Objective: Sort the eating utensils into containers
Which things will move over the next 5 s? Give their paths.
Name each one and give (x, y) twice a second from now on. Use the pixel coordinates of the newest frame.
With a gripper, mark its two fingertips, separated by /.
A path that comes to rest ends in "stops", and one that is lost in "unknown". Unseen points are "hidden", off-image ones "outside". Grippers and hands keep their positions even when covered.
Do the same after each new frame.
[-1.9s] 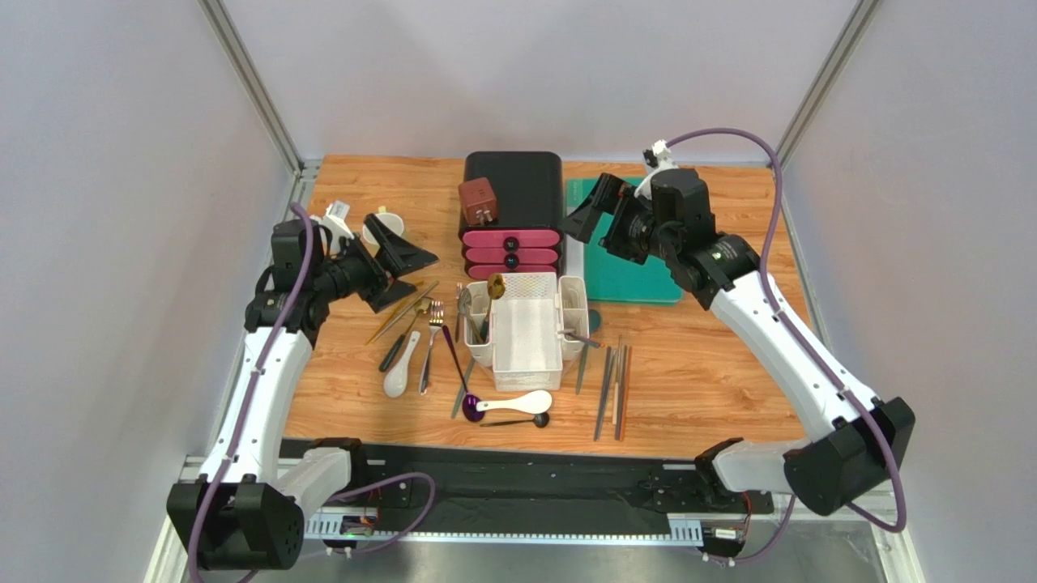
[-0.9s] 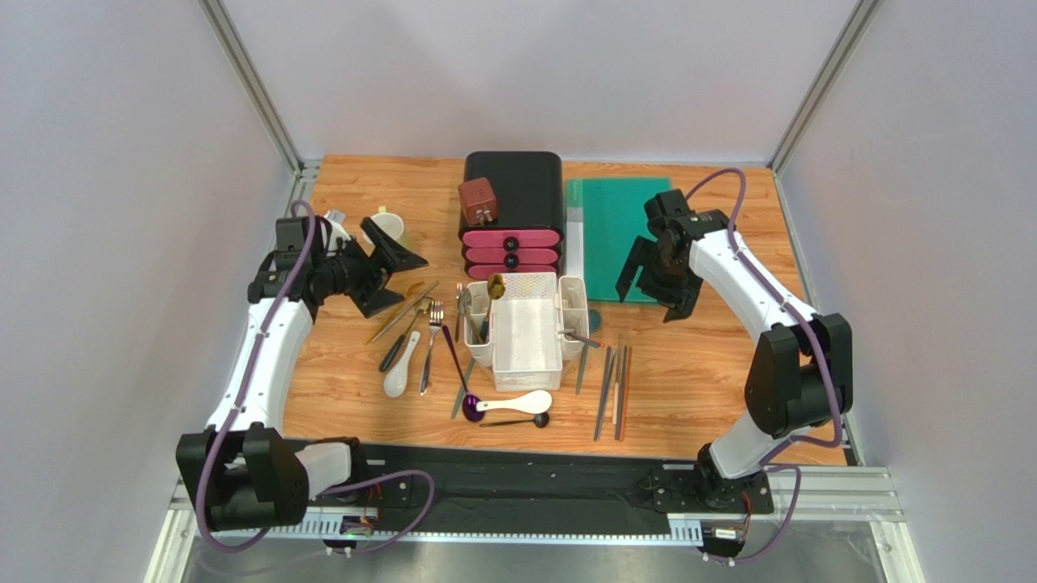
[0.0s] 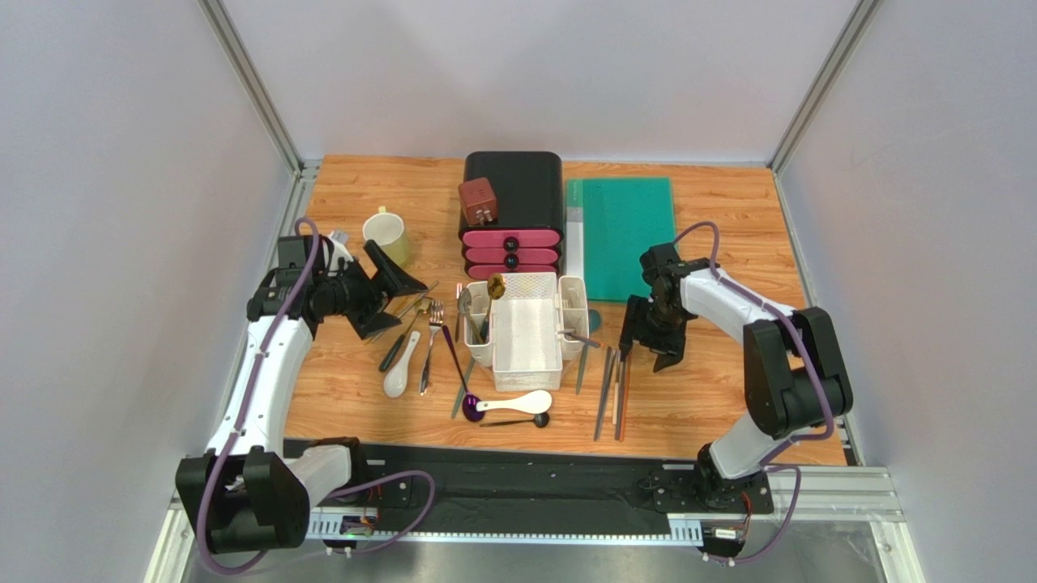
grey chopstick: (621, 392) (621, 392) (631, 398) (657, 409) (659, 411) (659, 411) (658, 411) (646, 407) (630, 316) (602, 262) (591, 285)
orange chopstick: (625, 392) (625, 392) (636, 398) (689, 416) (701, 422) stops
robot's left gripper: (401, 319)/(425, 288) (400, 324)/(424, 293) (398, 329)/(423, 298) (399, 336)/(424, 306) (402, 343)/(426, 312) (402, 345)/(427, 315) (402, 347)/(427, 317) stops
robot's right gripper: (624, 358)/(654, 367) (626, 368)/(652, 374) (638, 374)/(638, 374) (639, 365)/(639, 365) (642, 364)/(661, 367) (650, 386)/(672, 390) (651, 394)/(670, 399) (651, 400)/(651, 400) (639, 292)/(639, 292) (604, 247)/(604, 247) (587, 271)/(587, 271)

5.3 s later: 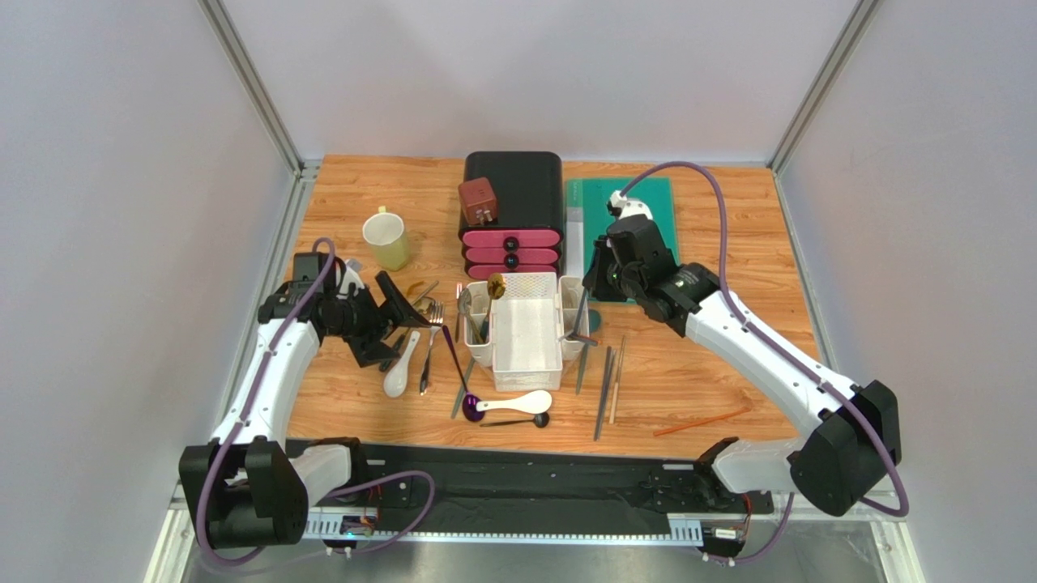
orange chopstick: (702, 423) (702, 423) (702, 423) (702, 423) (702, 423) (702, 423) (702, 423) (702, 423) (702, 422) (696, 394) (667, 297)
robot's right gripper: (588, 282)/(588, 282) (582, 293)/(582, 293) (569, 302)/(594, 302) (651, 306)/(677, 319) (692, 366)/(711, 388) (693, 404)/(709, 426) (687, 411)/(699, 427) (685, 418)/(694, 430) (684, 422)/(692, 433) (687, 422)/(687, 422) (665, 290)/(665, 290)

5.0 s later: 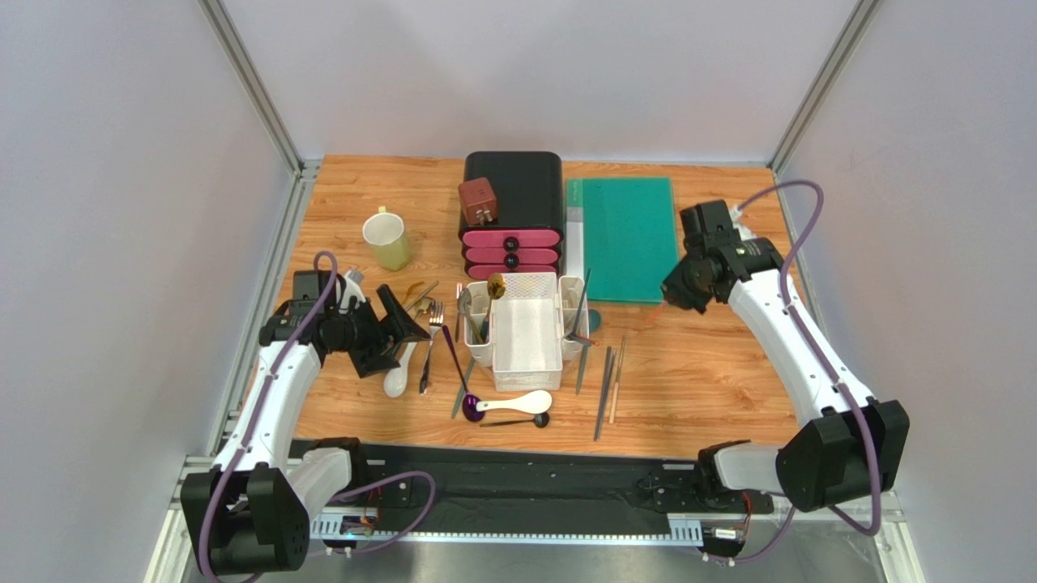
orange chopstick: (674, 300) (599, 269) (587, 297) (580, 311) (582, 308) (581, 305) (579, 299) stops
robot's right gripper: (670, 299)/(670, 299) (604, 263)/(604, 263) (590, 287)/(590, 287) (576, 298)/(582, 299) (574, 300)/(588, 301) (571, 298)/(584, 299) (557, 270)/(574, 271) (569, 218)/(595, 221) (568, 246)/(593, 247) (573, 261)/(594, 262) (580, 258)/(580, 258)

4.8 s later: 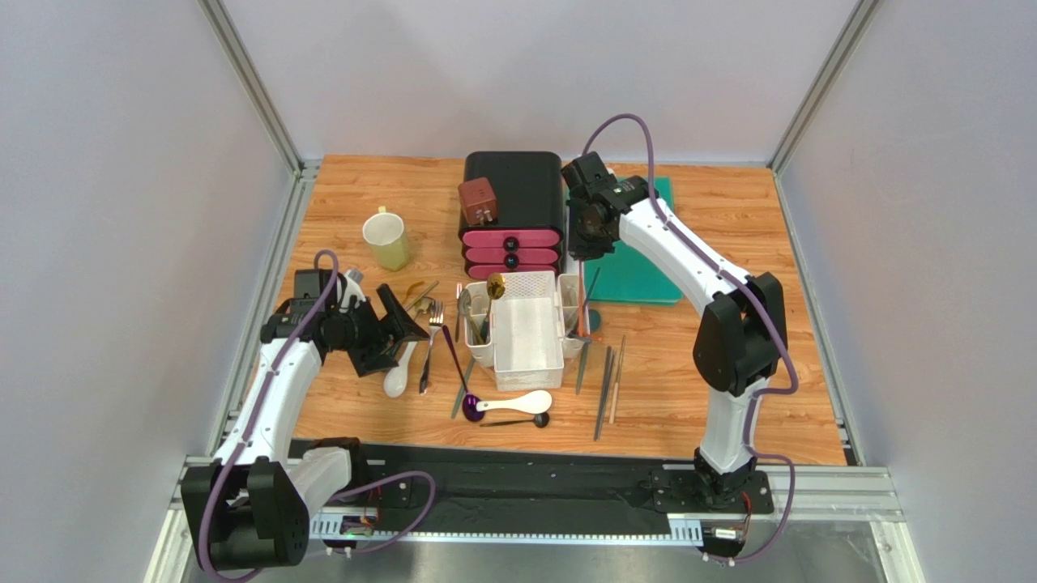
orange chopstick: (583, 296) (585, 293) (582, 276) (580, 283) (578, 289) (576, 302) stops
robot's left gripper: (398, 361)/(427, 336) (398, 362)/(427, 337) (398, 360)/(427, 335) (398, 359)/(427, 335) (392, 343)/(423, 321) (387, 338)/(419, 318) stops
robot's right gripper: (580, 257)/(581, 257) (584, 259)/(584, 259) (578, 235)/(578, 235) (576, 234)/(576, 234) (573, 238)/(574, 238) (567, 265)/(568, 265) (568, 275)/(587, 273) (613, 229)/(644, 234) (629, 333)/(654, 341) (616, 352)/(636, 357) (621, 361)/(628, 363)

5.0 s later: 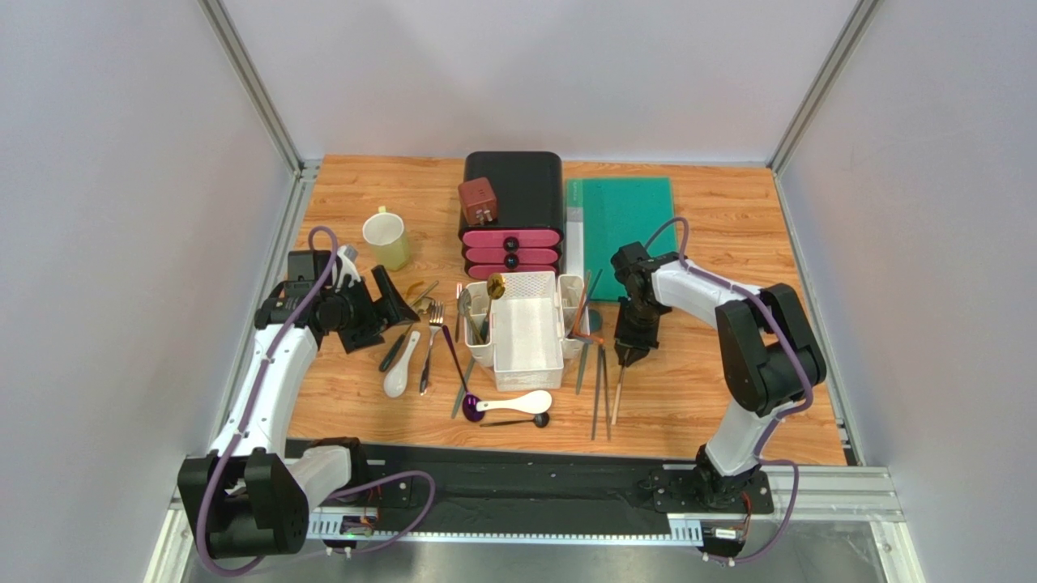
pale copper chopstick: (619, 382) (622, 362) (628, 310) (606, 255) (588, 286) (584, 296) (583, 302) stops
robot's right gripper: (622, 362)/(627, 363) (630, 358)/(630, 358) (640, 281)/(640, 281) (604, 234)/(604, 234) (585, 243)/(585, 243) (580, 263)/(580, 263) (576, 279)/(580, 278) (581, 287)/(602, 284) (634, 295)/(659, 298) (612, 363)/(636, 364) (603, 374)/(625, 375)

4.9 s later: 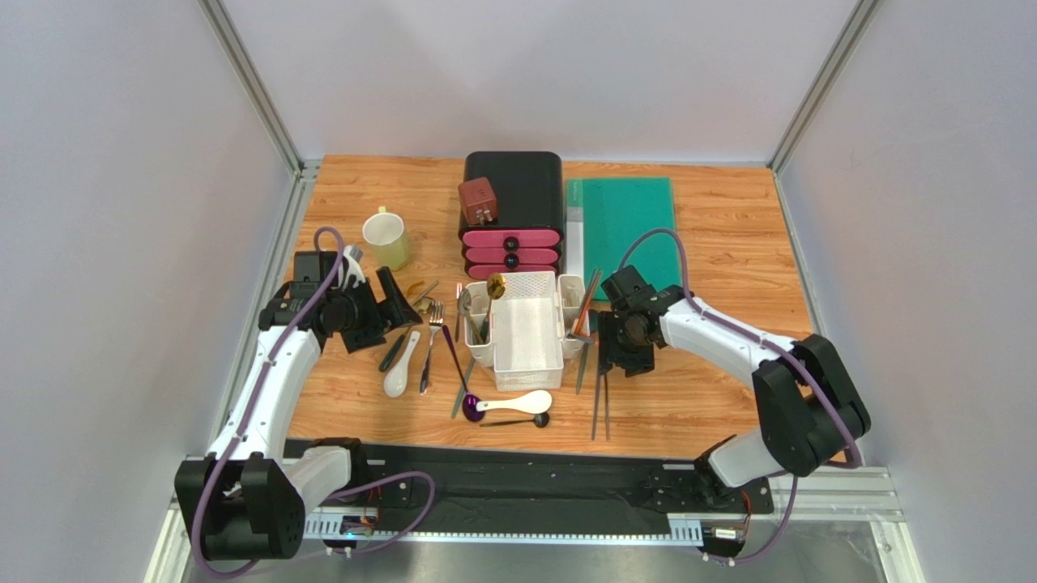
dark metal chopstick: (606, 394) (611, 394) (633, 397) (625, 313) (605, 258) (576, 265) (574, 280) (577, 295) (582, 306) stops
robot's right gripper: (603, 371)/(625, 373) (609, 378)/(619, 378) (631, 379)/(631, 379) (629, 293)/(629, 293) (612, 237)/(612, 237) (577, 250)/(577, 250) (577, 259)/(577, 259) (577, 283)/(577, 283) (576, 295)/(589, 293) (623, 286)/(642, 288) (617, 358)/(640, 360)

